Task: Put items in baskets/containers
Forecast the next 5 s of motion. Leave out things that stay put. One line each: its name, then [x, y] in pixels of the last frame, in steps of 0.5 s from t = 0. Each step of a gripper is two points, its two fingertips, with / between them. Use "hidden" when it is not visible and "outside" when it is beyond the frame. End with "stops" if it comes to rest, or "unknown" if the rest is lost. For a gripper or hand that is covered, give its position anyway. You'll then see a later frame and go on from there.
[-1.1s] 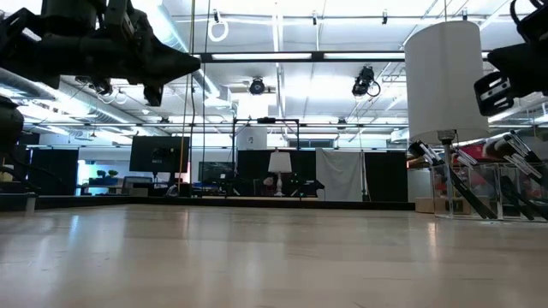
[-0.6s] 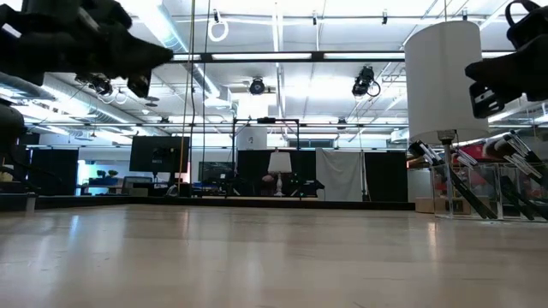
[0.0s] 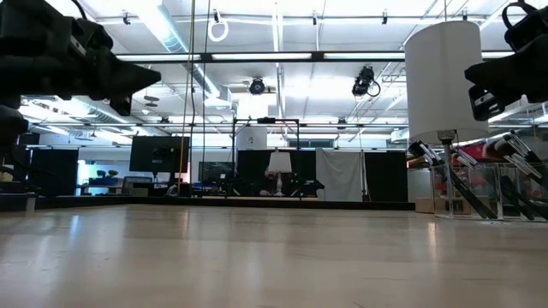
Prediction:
robot's left gripper: [160, 76]/[160, 76] [155, 92]/[154, 91] [155, 92]/[154, 91] [155, 66]/[154, 65] [158, 72]/[158, 71] [146, 80]/[145, 79] [146, 78]/[145, 76] stops
robot's right gripper: [470, 72]/[467, 74] [470, 72]/[467, 74] [472, 70]/[468, 73] [454, 68]/[452, 70] stops

